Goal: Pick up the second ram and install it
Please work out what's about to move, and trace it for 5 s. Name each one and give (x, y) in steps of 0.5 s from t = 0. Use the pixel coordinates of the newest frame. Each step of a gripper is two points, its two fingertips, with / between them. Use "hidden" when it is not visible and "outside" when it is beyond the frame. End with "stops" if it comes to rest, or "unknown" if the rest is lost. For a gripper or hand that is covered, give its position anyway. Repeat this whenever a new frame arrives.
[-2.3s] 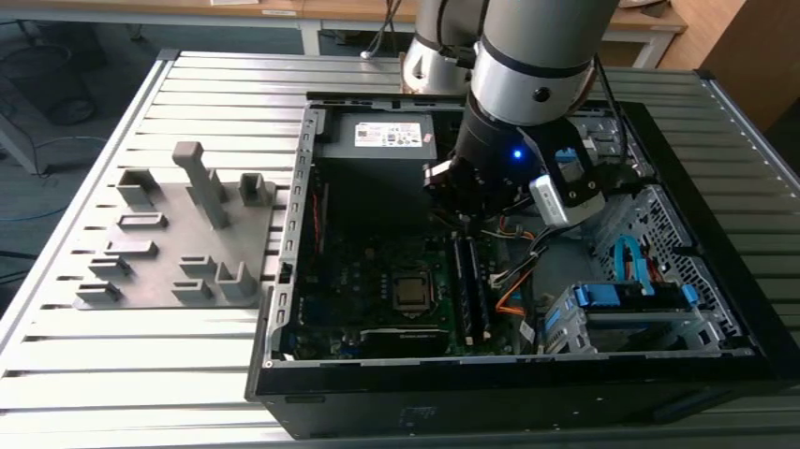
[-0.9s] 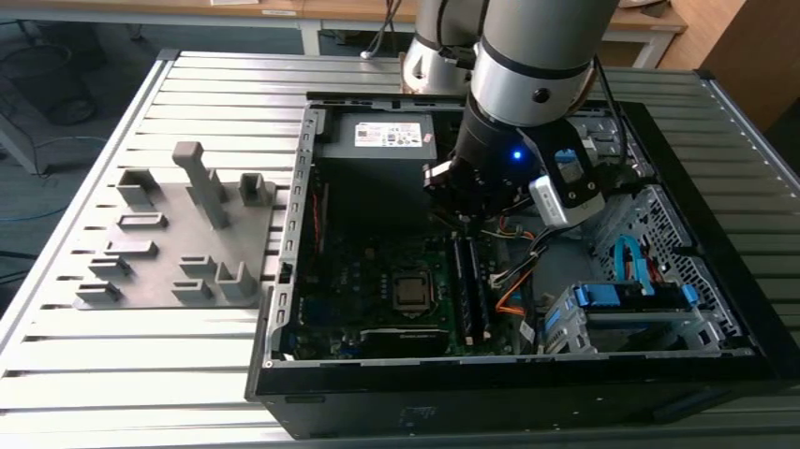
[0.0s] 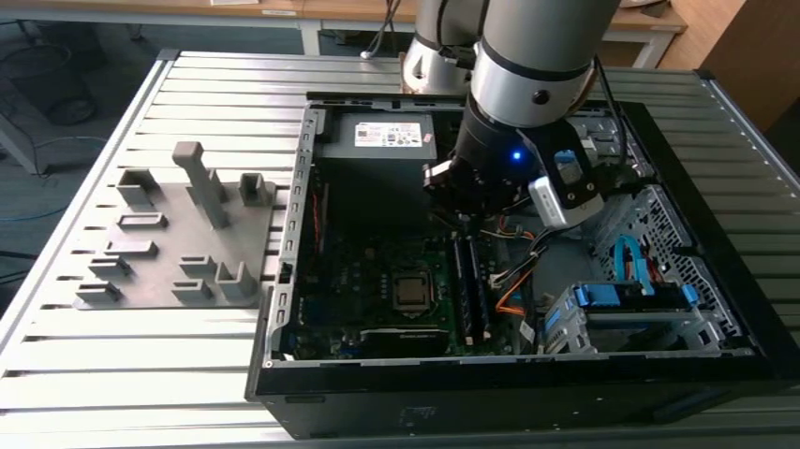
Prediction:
gripper: (472, 229)/(471, 229) (470, 230)/(470, 230) (469, 235)/(469, 235) (467, 234)/(466, 234) (464, 232)/(464, 232) (463, 233)/(463, 233) (461, 234)/(461, 234) (460, 236)/(460, 236) stops

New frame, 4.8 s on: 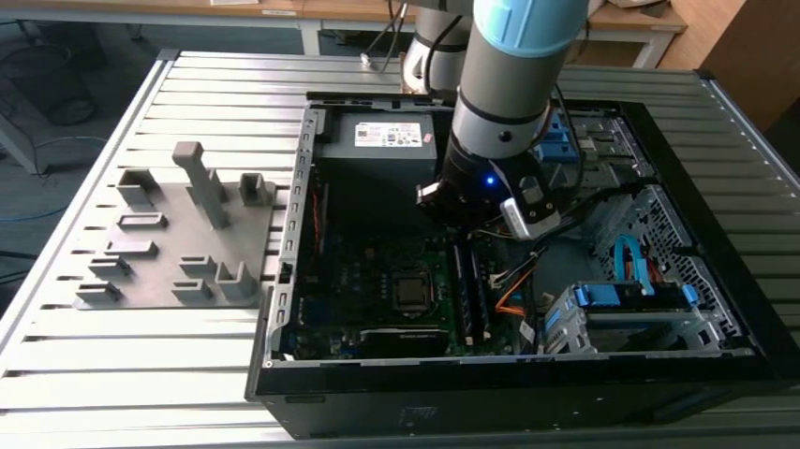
gripper: (459, 240)/(458, 240) (459, 240)/(458, 240) (460, 237)/(460, 237) (461, 248)/(461, 248) (463, 261)/(463, 261) (465, 278)/(465, 278) (467, 291)/(466, 291) (467, 296)/(466, 296) (466, 297)/(466, 297) (467, 294)/(467, 294) (469, 288)/(469, 288)

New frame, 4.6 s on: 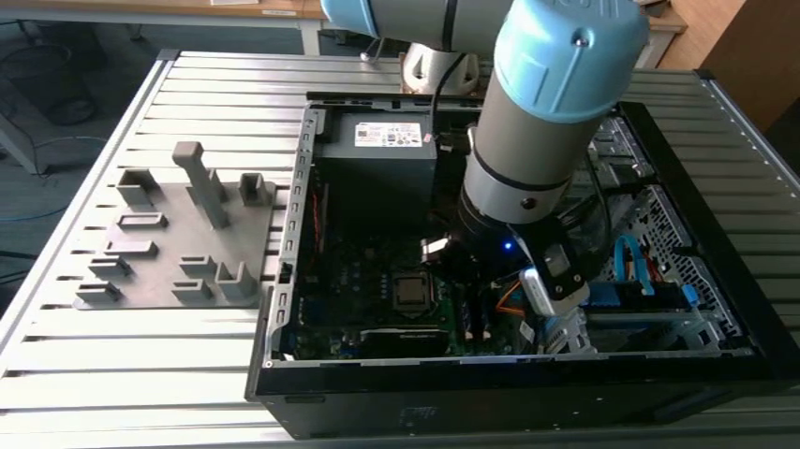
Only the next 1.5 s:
gripper: (468, 293)/(468, 293) (470, 286)/(469, 286) (469, 275)/(469, 275) (469, 265)/(469, 265)

